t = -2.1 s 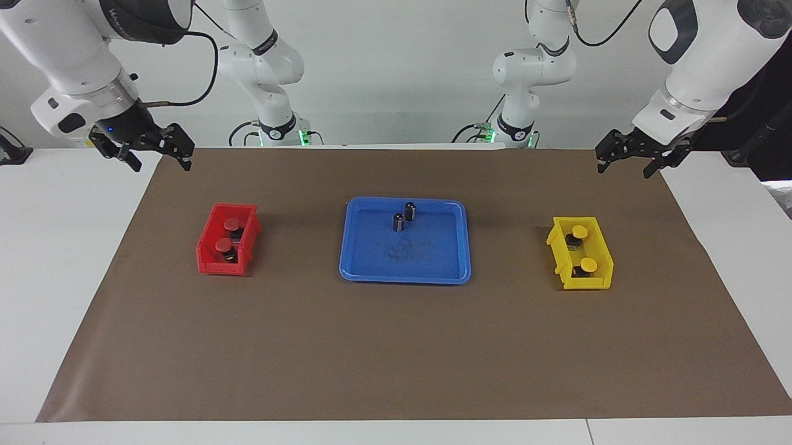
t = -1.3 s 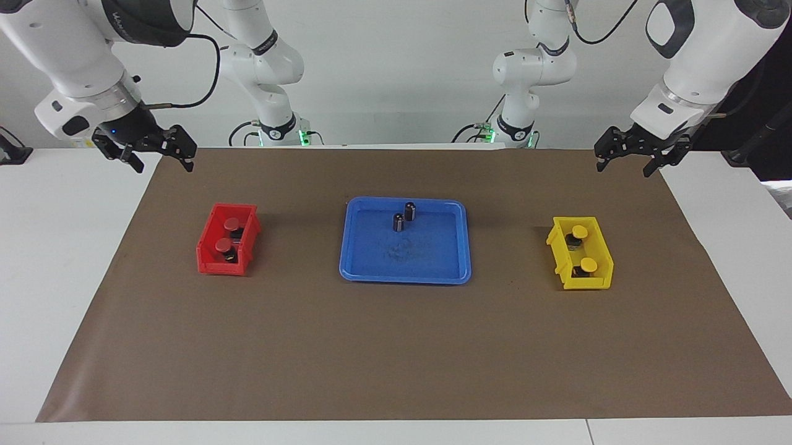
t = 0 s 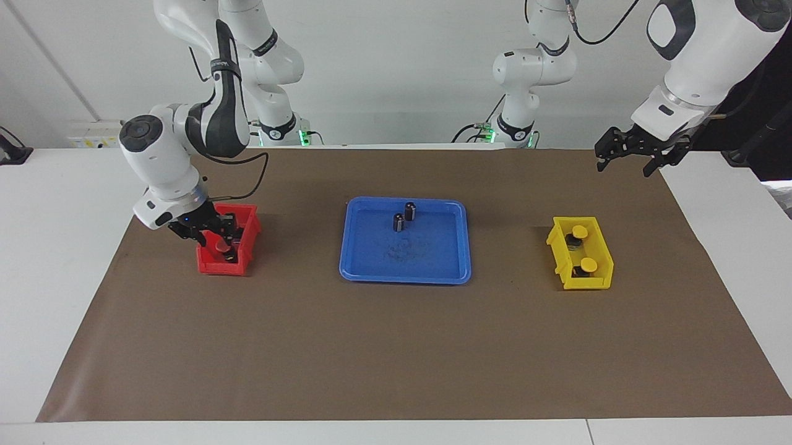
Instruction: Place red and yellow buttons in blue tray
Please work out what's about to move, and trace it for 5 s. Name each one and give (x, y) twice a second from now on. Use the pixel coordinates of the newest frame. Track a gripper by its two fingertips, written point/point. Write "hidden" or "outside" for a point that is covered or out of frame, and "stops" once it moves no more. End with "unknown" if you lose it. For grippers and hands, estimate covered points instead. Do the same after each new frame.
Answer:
red button: (226, 250) (226, 250) (226, 250) (226, 250) (218, 244) (271, 239) (359, 243) (391, 249) stops
yellow button: (585, 268) (585, 268) (585, 268) (585, 268) (585, 268) (585, 268) (585, 268) (585, 268) (591, 258) (570, 239) (466, 248)
robot's left gripper: (603, 168)/(646, 172) (597, 167)/(640, 171) (596, 164)/(638, 169) (598, 164)/(640, 169) (598, 168)/(640, 172) (585, 222)/(622, 224) (582, 251)/(605, 251) (576, 268)/(598, 267) (581, 267)/(596, 267) (579, 237)/(595, 235) (445, 245)/(460, 243)
robot's right gripper: (205, 244)/(228, 243) (210, 248)/(233, 246) (207, 250)/(230, 248) (212, 251)/(230, 249) (208, 247)/(224, 245) (243, 238)/(262, 236) (374, 241)/(390, 242) (383, 248)/(398, 250) (383, 250)/(403, 252) (342, 252)/(369, 253) (216, 229)/(245, 224)

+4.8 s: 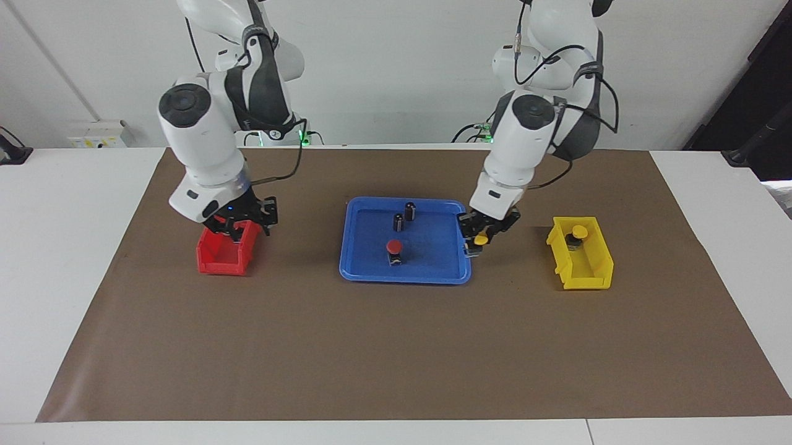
red button: (234, 230) (234, 230) (234, 230) (234, 230) (234, 230) (234, 230) (234, 230) (234, 230) (231, 228) (246, 222) (337, 231)
yellow button: (476, 245) (443, 257) (430, 261) stops
yellow button: (577, 237) (577, 237) (577, 237) (577, 237) (577, 237) (577, 237) (577, 237) (577, 237) (577, 237) (580, 233) (583, 221)
robot's left gripper: (472, 245)/(487, 242) (425, 258)/(439, 254) (417, 258)/(441, 252) (475, 219)/(510, 212) (615, 180)/(657, 181) (624, 189)/(664, 189) (585, 215)/(618, 216) (572, 228)/(598, 228) (569, 235)/(591, 235) (576, 234)/(590, 234) (581, 217)/(597, 216)
robot's right gripper: (237, 238)/(267, 233) (212, 228)/(237, 224) (214, 227)/(242, 222) (219, 226)/(243, 222) (215, 225)/(239, 222) (218, 226)/(241, 223) (220, 227)/(242, 224) (227, 227)/(243, 225) (223, 225)/(238, 222) (214, 214)/(231, 212) (334, 223)/(351, 223)

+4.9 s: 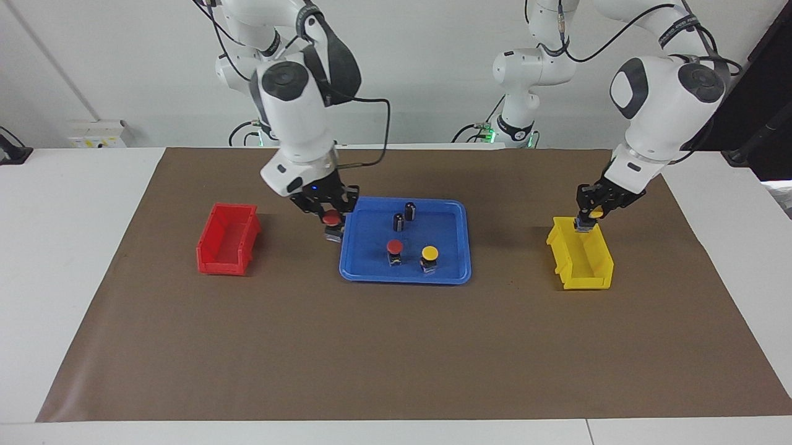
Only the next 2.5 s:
red button: (332, 227) (364, 250) stops
yellow button: (589, 220) (549, 224) (493, 236) (458, 253) (451, 258) (449, 257)
robot's left gripper: (589, 215)/(605, 214) (545, 222)/(561, 220) (477, 235)/(492, 235) (449, 252)/(464, 252) (443, 256)/(459, 256) (449, 245)/(469, 245)
robot's right gripper: (312, 219)/(330, 219) (356, 244)/(372, 244) (357, 248)/(373, 248) (291, 234)/(329, 237) (214, 194)/(256, 197) (143, 174)/(187, 176)

